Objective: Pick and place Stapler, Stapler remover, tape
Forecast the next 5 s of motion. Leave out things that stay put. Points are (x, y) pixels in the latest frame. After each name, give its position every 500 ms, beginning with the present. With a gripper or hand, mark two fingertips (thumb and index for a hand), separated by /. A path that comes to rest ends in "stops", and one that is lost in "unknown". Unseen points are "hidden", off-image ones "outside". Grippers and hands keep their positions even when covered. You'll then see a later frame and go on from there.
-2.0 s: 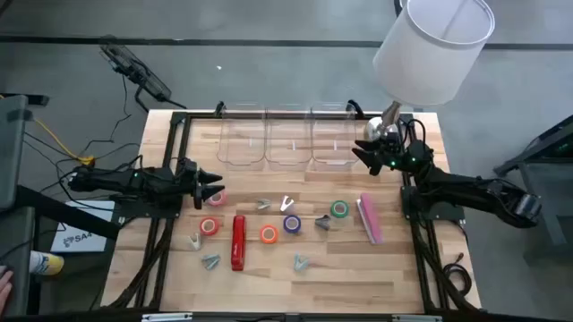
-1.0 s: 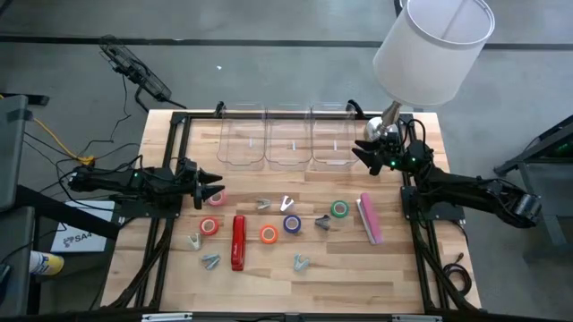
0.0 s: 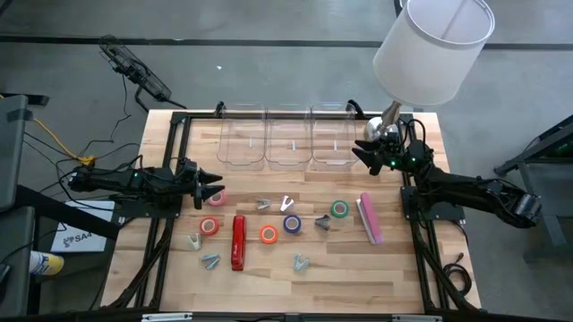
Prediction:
robot's right gripper: (350, 149)/(353, 142) (350, 149)/(353, 142) (350, 149)/(353, 142) (350, 149)/(353, 142) (351, 145)/(354, 140) (349, 154)/(349, 153) (341, 155)/(342, 154) (356, 163)/(367, 161) (373, 183)/(386, 180) (372, 208)/(386, 202) (363, 207)/(378, 201)

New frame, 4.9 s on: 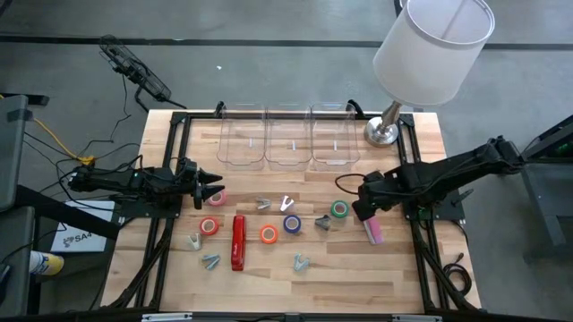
pink stapler: (369, 218) (369, 218) (369, 218) (369, 218) (369, 218) (364, 206) (355, 185) (342, 158) (328, 134) (326, 137) (325, 140)
hand on the right: outside outside outside outside outside outside outside outside outside (363, 320)/(356, 318) (340, 320)/(346, 317)
robot's right gripper: (364, 211)/(378, 205) (362, 207)/(376, 202) (361, 214)/(375, 209) (361, 220)/(374, 215) (365, 224)/(376, 220) (366, 224)/(373, 221) (357, 209)/(363, 207) (339, 157)/(346, 155) (324, 136)/(331, 135) (322, 140)/(329, 140) (320, 144)/(327, 144)

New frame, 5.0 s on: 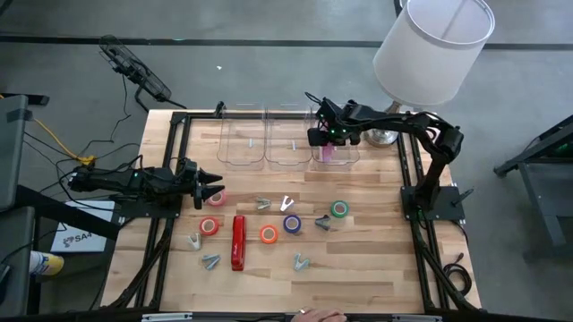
hand on the right: (340, 320)/(346, 317) (341, 320)/(347, 318) (346, 320)/(328, 320) outside outside outside outside outside outside outside outside
robot's right gripper: (320, 144)/(327, 144) (318, 145)/(327, 145) (318, 136)/(328, 136) (318, 152)/(327, 149) (326, 187)/(331, 178) (338, 214)/(339, 203) (346, 222)/(343, 210) (343, 221)/(339, 210) (343, 222)/(340, 212) (342, 215)/(342, 213) (325, 189)/(324, 187)

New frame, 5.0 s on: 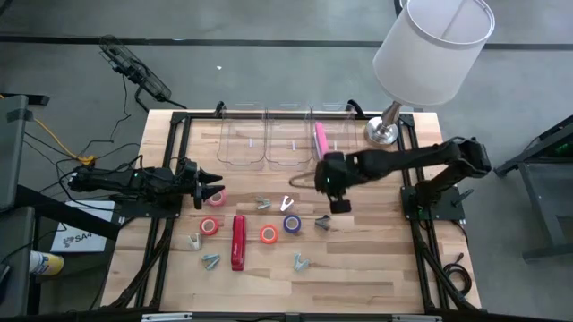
robot's right gripper: (325, 189)/(324, 187) (297, 148)/(298, 146) (281, 145)/(282, 143) (277, 152)/(279, 151) (277, 153)/(282, 151) (275, 151)/(282, 147) (284, 159)/(289, 152) (290, 188)/(292, 179) (291, 216)/(293, 206) (290, 231)/(295, 218) (289, 233)/(297, 221)

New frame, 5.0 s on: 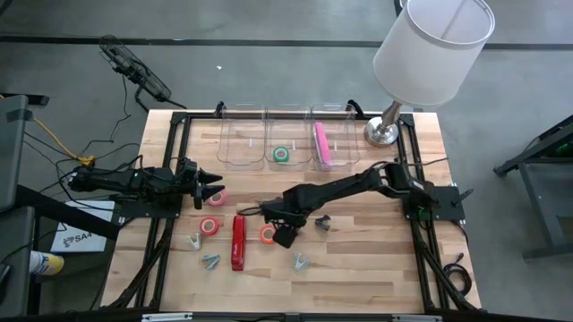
robot's right gripper: (289, 233)/(297, 221) (289, 235)/(293, 222) (291, 239)/(291, 225) (292, 238)/(290, 226) (292, 234)/(290, 223) (291, 231)/(290, 222) (290, 231)/(291, 229) (285, 220)/(286, 218) (275, 178)/(276, 177) (278, 141)/(278, 139) (276, 133)/(278, 132)

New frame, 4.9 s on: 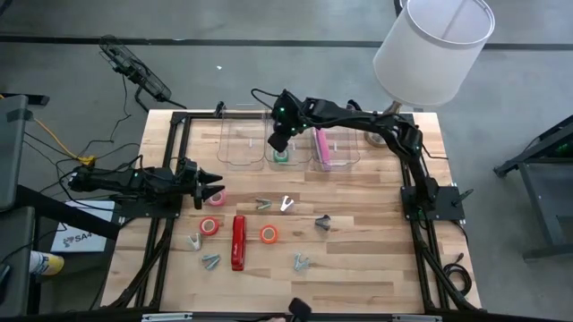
robot's right gripper: (276, 133)/(277, 131) (277, 143)/(279, 141) (277, 151)/(278, 149) (275, 157)/(278, 153) (274, 157)/(278, 151) (275, 152)/(279, 144) (278, 170)/(282, 160) (279, 195)/(286, 186) (281, 234)/(280, 221) (270, 247)/(266, 236) (275, 246)/(271, 236)

